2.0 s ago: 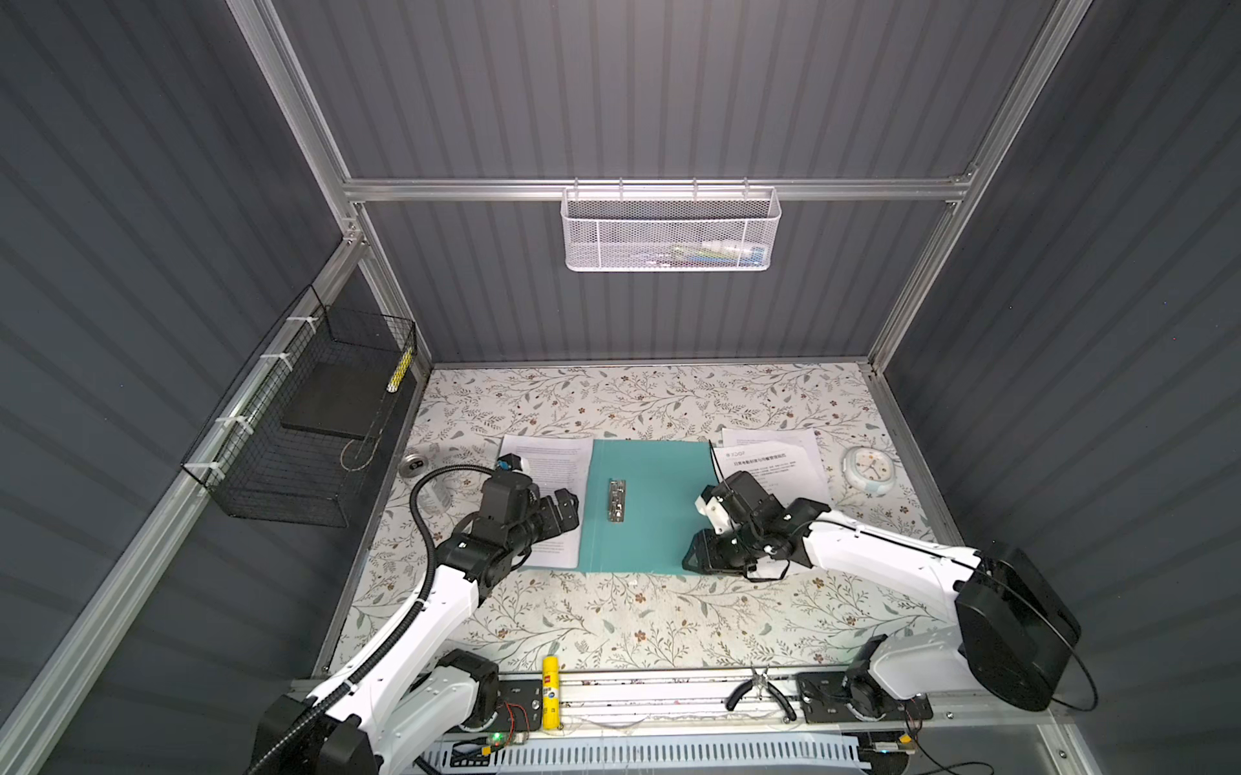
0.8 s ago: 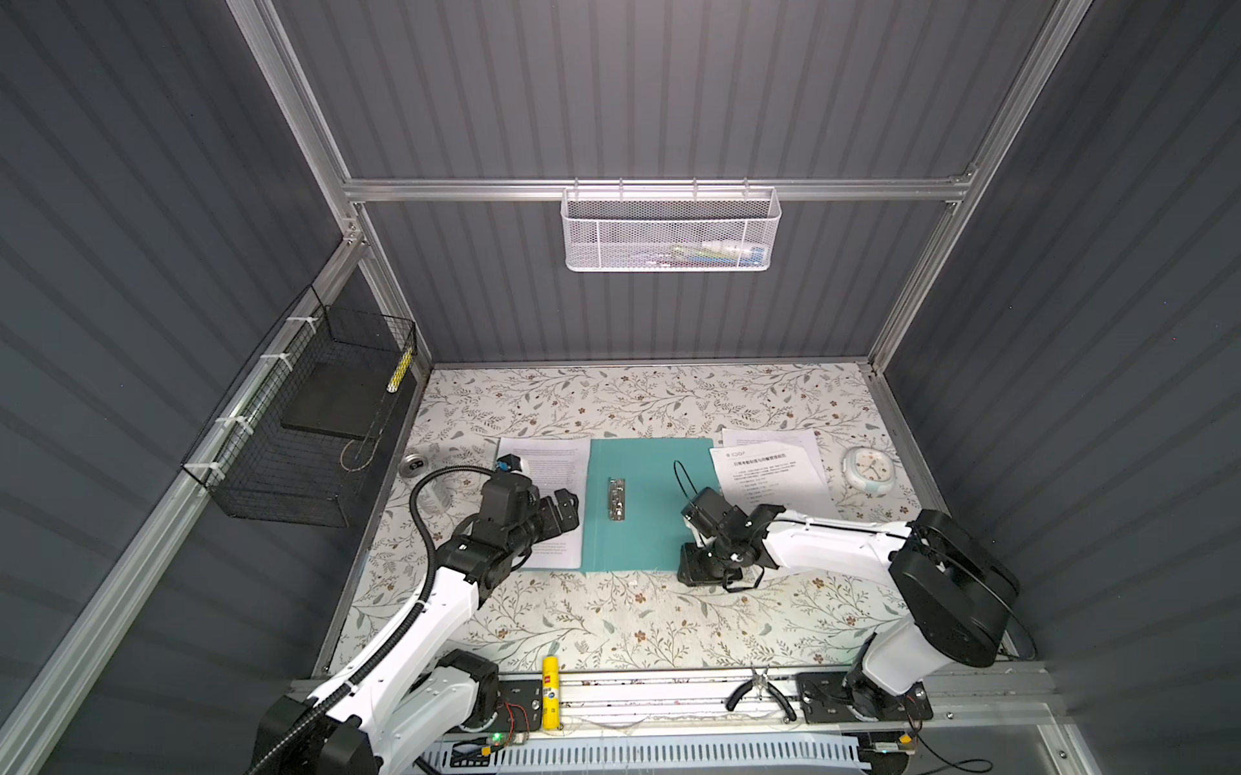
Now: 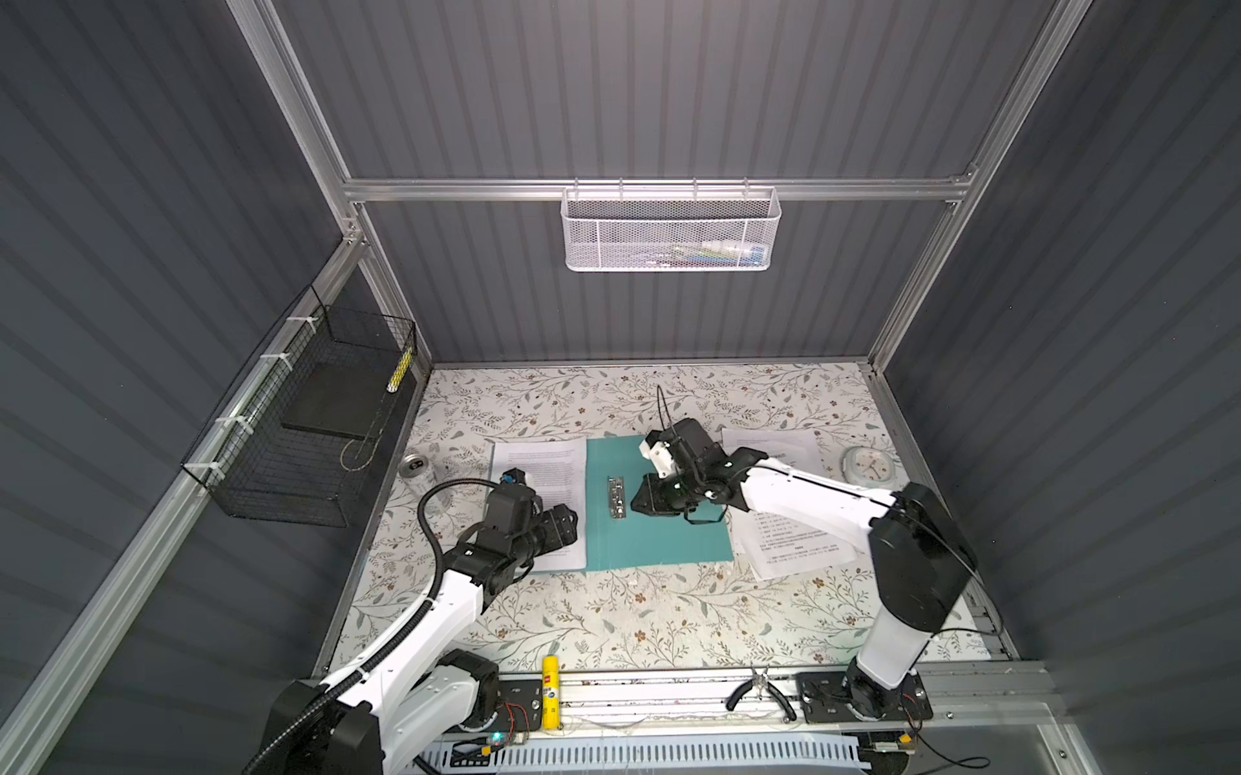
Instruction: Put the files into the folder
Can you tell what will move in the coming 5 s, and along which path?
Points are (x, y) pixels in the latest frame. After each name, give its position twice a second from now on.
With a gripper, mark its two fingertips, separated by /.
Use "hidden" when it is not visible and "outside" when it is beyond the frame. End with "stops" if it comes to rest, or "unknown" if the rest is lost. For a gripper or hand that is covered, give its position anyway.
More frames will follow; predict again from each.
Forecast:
teal folder with metal clip: (605, 502) (605, 502) (605, 502) (605, 502) (605, 502) (605, 501) (605, 500) (605, 498) (619, 496) (624, 496) (630, 504)
robot's left gripper: (540, 529)/(575, 517) (546, 548)/(567, 539) (543, 555)/(563, 546) (541, 554)/(560, 545) (541, 554)/(559, 545) (544, 556)/(554, 551) (546, 556)/(553, 553) (547, 555)/(552, 552) (547, 550)/(551, 548) stops
robot's right gripper: (630, 507)/(637, 507) (611, 516)/(617, 516) (609, 515)/(615, 516) (611, 512)/(616, 513) (610, 512)/(615, 513) (610, 514)/(613, 514) (612, 514)/(614, 514) (616, 512)/(617, 512) (628, 507)/(629, 507) (632, 506)/(633, 507) (630, 484)/(638, 490)

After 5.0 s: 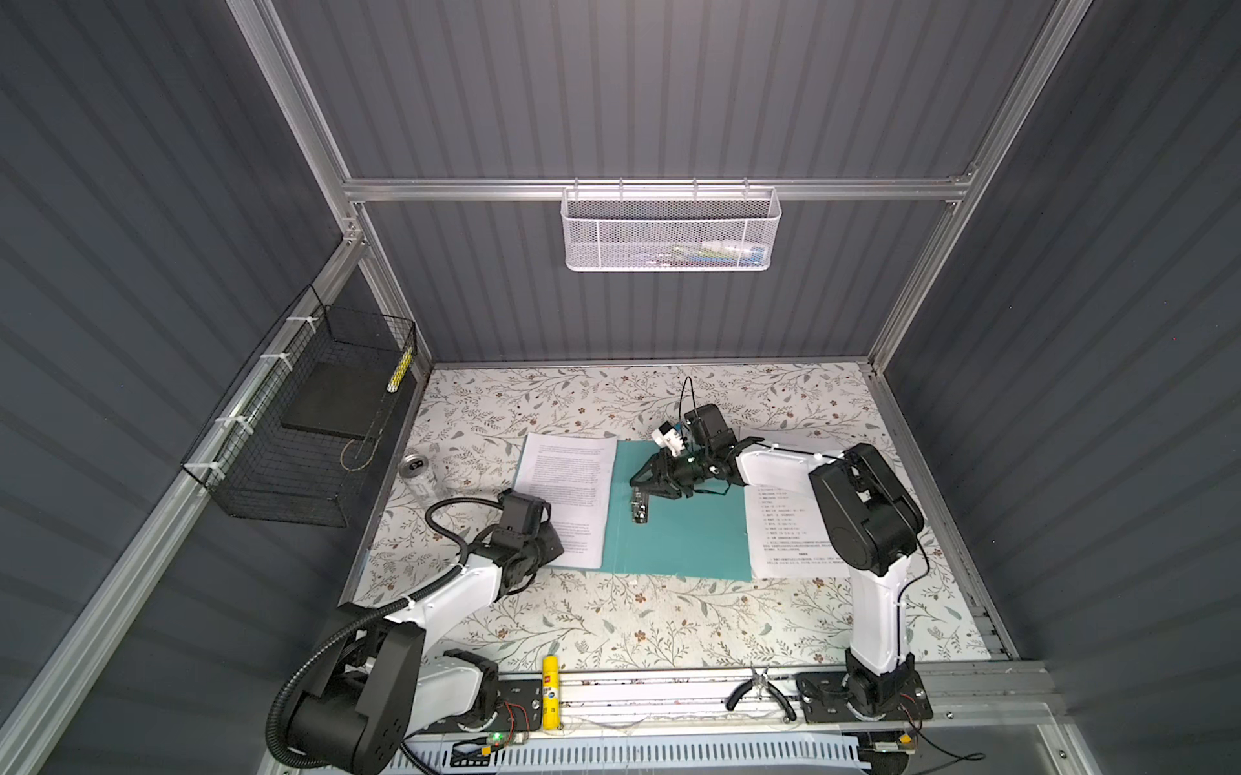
robot's left gripper: (544, 545)/(550, 542) (539, 548)/(545, 544) (536, 550)/(543, 546) (536, 550)/(543, 546) (536, 550)/(543, 546) (534, 551)/(542, 546) (534, 552)/(542, 547) (532, 544)/(541, 539) (555, 489)/(567, 483) (579, 477)/(592, 473) (586, 476)/(598, 472)
robot's right gripper: (630, 484)/(638, 490) (648, 500)/(651, 503) (642, 514)/(648, 516) (641, 502)/(651, 504) (637, 497)/(646, 499) (638, 499)/(647, 501) (620, 509)/(629, 511) (642, 428)/(652, 430) (784, 440)/(804, 449) (836, 492)/(860, 509) (834, 515)/(857, 532)

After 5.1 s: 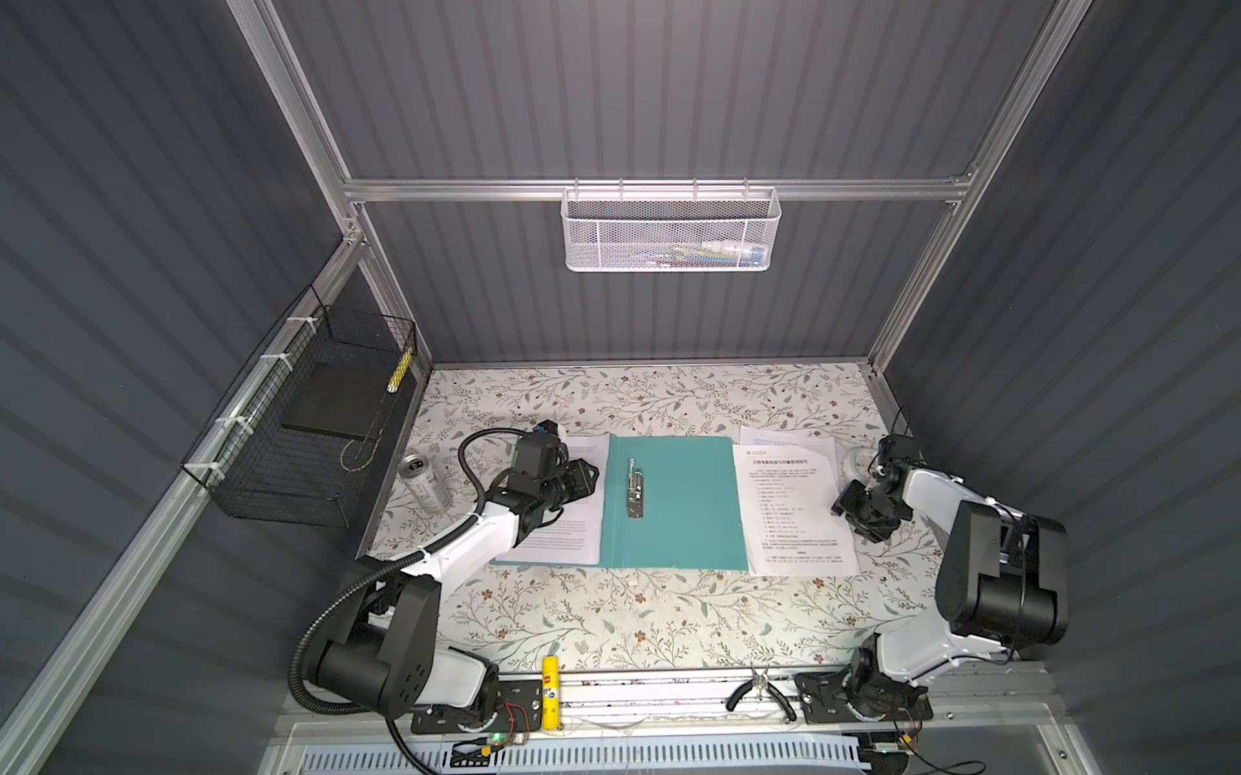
white document with bold title: (795, 510) (795, 508) (795, 508) (794, 508) (792, 508) (792, 509) (795, 512) (795, 515) (795, 513) (807, 490) (830, 456)
robot's left gripper: (586, 476)/(599, 472) (588, 478)/(601, 474) (589, 482)/(601, 478) (591, 486)/(603, 482) (592, 491)/(605, 487) (594, 493)/(607, 489) (598, 497)/(611, 493) (599, 496)/(611, 492) (601, 497)/(613, 493) (602, 492)/(614, 487) (603, 482)/(616, 478)
robot's right gripper: (833, 513)/(855, 530) (829, 498)/(849, 515) (839, 508)/(859, 525) (829, 513)/(848, 530) (821, 503)/(838, 521) (820, 524)/(837, 542) (816, 518)/(831, 534) (812, 534)/(827, 550) (811, 544)/(818, 553) (828, 519)/(829, 520) (848, 453)/(848, 453)

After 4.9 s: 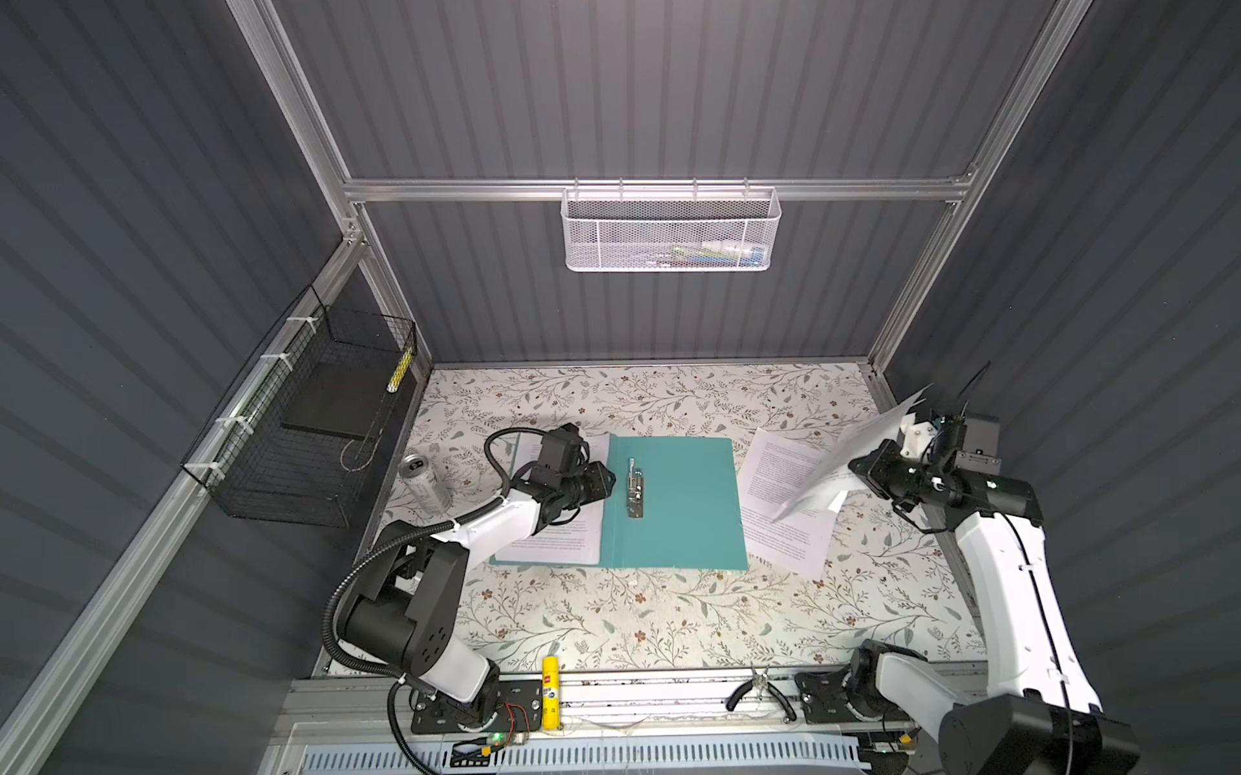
white document with bold title: (847, 459) (762, 446) (713, 473) (692, 492) stops
robot's right gripper: (850, 464)/(851, 465) (765, 424)/(766, 425) (720, 456)/(721, 457) (719, 497)/(734, 509) (730, 514)/(746, 524) (732, 525)/(736, 527) (712, 538)/(716, 540) (702, 538)/(712, 545) (742, 514)/(758, 526) (738, 481)/(747, 489) (733, 499)/(742, 507)

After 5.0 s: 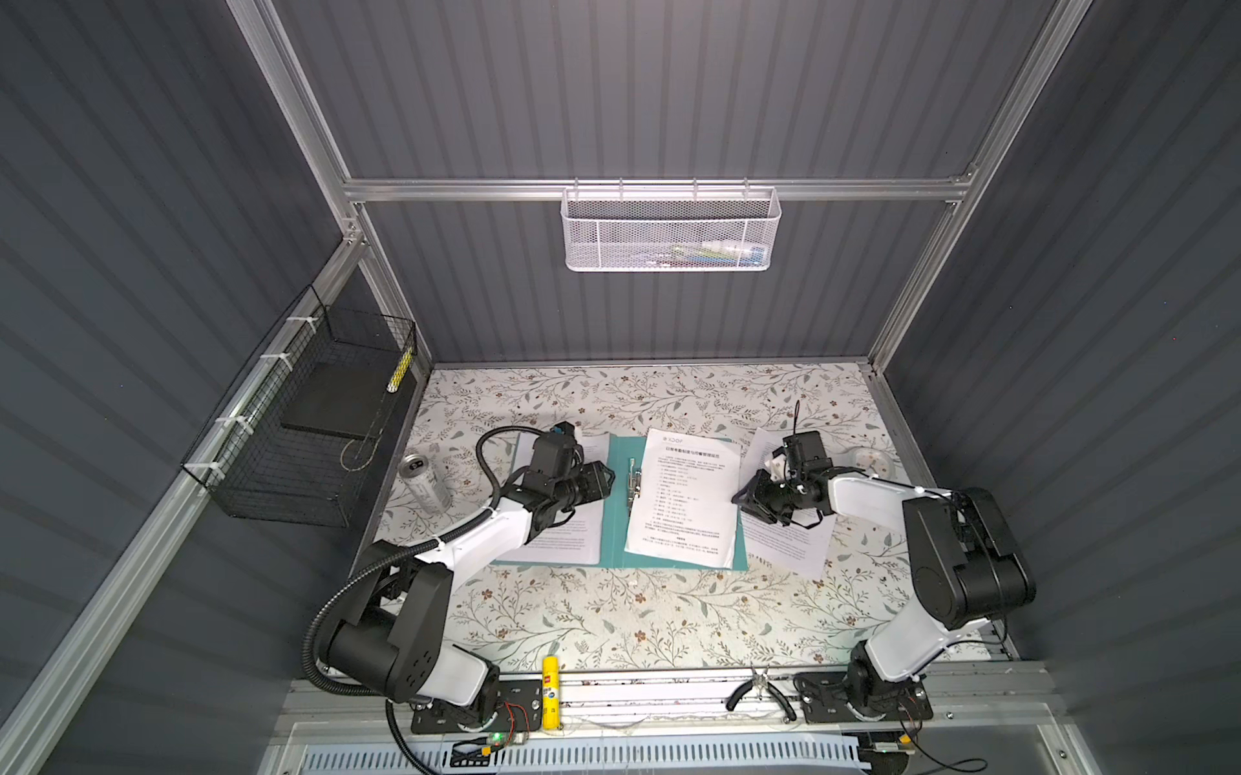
robot's right gripper: (732, 500)/(741, 508) (728, 501)/(736, 509) (731, 507)/(740, 515) (729, 513)/(738, 521) (729, 517)/(730, 517) (731, 514)/(732, 514) (733, 515)/(734, 516) (730, 506)/(731, 506) (729, 506)/(734, 508) (791, 491)/(804, 501) (839, 505)/(850, 522)

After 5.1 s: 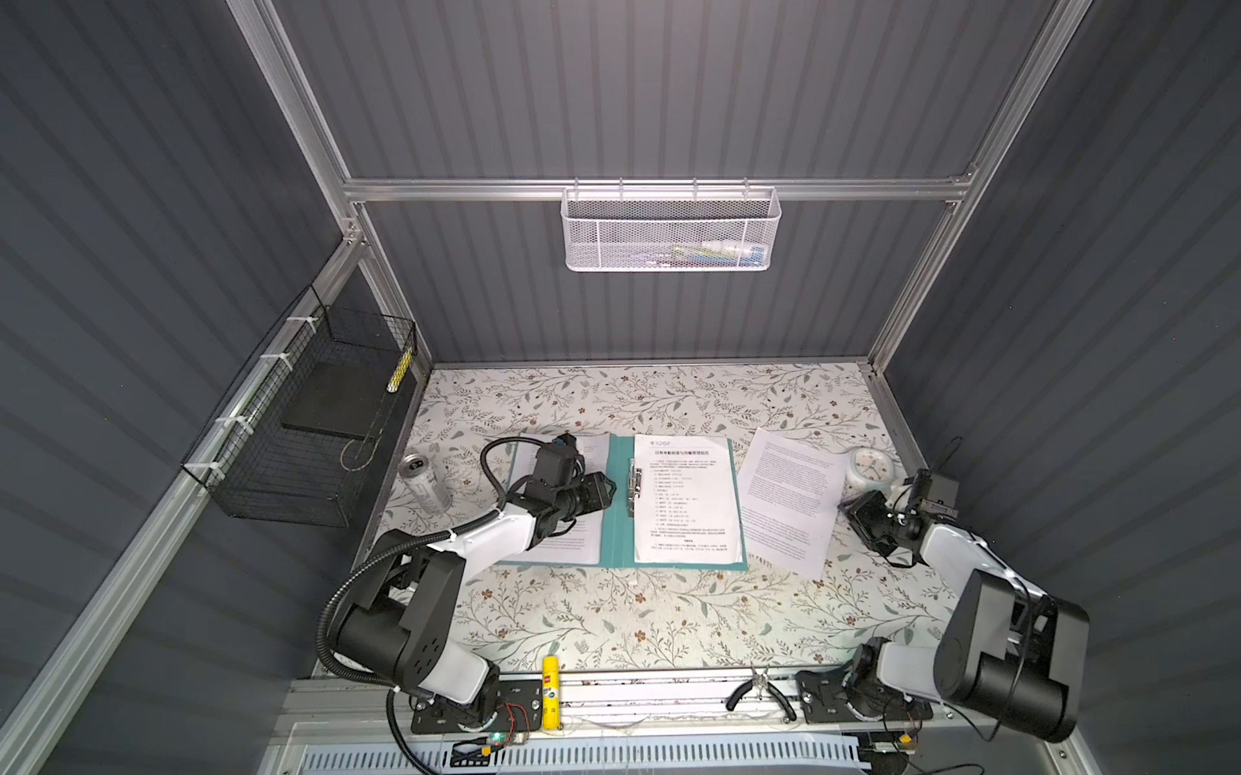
robot's right gripper: (840, 507)/(851, 523) (833, 508)/(842, 524) (827, 503)/(833, 517) (822, 504)/(825, 514) (826, 503)/(832, 516) (826, 498)/(832, 511) (824, 499)/(828, 509) (816, 504)/(819, 512) (812, 509)/(813, 512) (816, 503)/(816, 504) (831, 435)/(833, 438)

